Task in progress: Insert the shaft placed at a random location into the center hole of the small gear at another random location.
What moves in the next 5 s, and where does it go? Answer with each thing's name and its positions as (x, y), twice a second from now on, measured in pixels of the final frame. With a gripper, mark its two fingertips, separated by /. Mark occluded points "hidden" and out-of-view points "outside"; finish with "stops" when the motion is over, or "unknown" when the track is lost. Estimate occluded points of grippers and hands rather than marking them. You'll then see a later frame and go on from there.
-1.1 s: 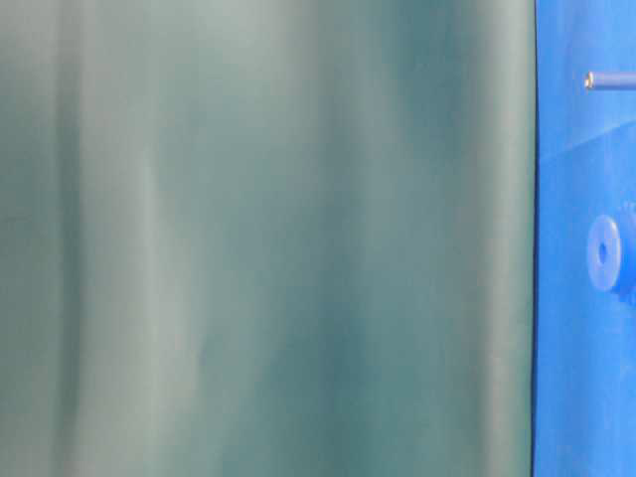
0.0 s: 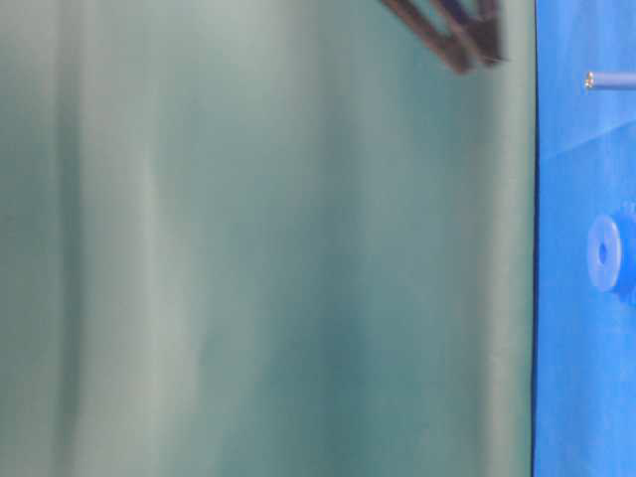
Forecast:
light blue shaft with metal tip: (620, 81) (620, 81) (620, 81) (593, 86) (551, 95) (556, 129) (551, 236) (572, 242) (594, 249) (610, 253) (617, 253)
black robot gripper: (494, 63)/(464, 70) (612, 94)/(572, 89) (612, 94)/(582, 88) (574, 97)/(564, 96) (527, 107)/(519, 105) (533, 140)/(524, 138) (524, 248)/(518, 245) (546, 255)/(540, 252) (569, 263)/(561, 259) (586, 267)/(578, 263) (595, 267)/(587, 263)

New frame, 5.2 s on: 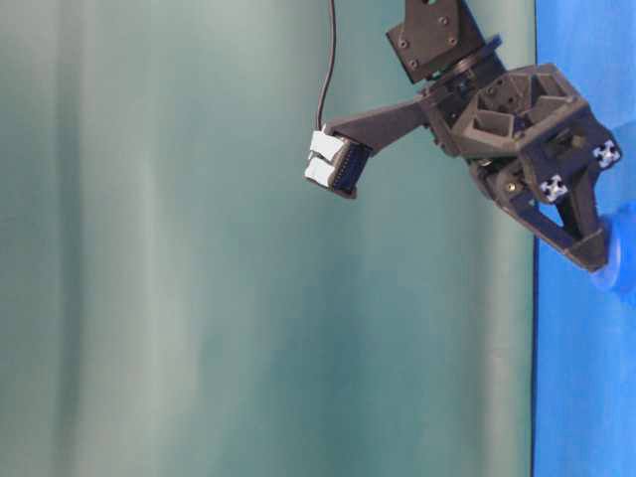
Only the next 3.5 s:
black robot gripper: (598, 266)/(590, 262) (605, 271)/(585, 258) (596, 284)/(557, 251) (517, 285)/(487, 253) (456, 210)/(443, 195) (420, 107)/(410, 109) (411, 67)/(398, 75) (413, 68)/(400, 75)

